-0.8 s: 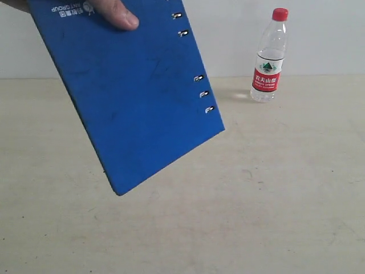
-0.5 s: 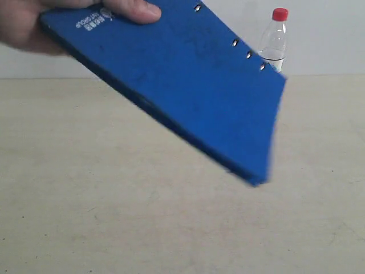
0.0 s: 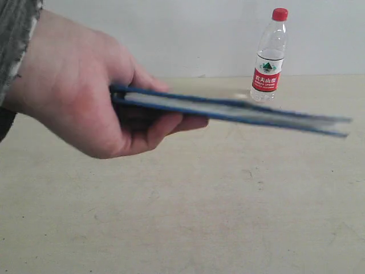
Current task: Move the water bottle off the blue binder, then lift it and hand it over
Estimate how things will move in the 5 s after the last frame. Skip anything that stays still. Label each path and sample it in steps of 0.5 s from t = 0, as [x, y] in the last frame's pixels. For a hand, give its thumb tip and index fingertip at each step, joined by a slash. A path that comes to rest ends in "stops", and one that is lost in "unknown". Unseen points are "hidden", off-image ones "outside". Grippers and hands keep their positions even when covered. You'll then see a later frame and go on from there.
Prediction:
blue ring binder: [227, 110] [157, 27] [141, 62] [195, 179] [172, 92] [172, 94] [173, 95] [174, 94] [174, 89] [172, 86] [158, 85]
human hand: [170, 88]/[206, 121] [104, 6]/[148, 47] [88, 43]/[139, 87] [173, 162]/[180, 186] [159, 73]/[160, 91] [161, 76]/[159, 92] [163, 80]/[157, 94] [165, 80]/[158, 92] [166, 76]/[158, 88] [163, 72]/[156, 84] [153, 68]/[145, 80]

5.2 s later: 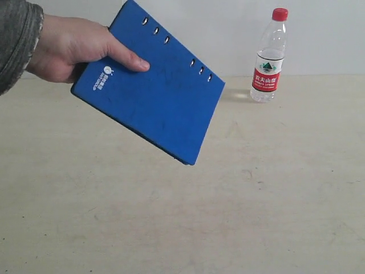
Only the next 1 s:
blue ring binder: [152, 85] [161, 87] [162, 83]
human hand: [149, 67]/[140, 79] [160, 67]/[150, 79] [161, 61]/[152, 75]

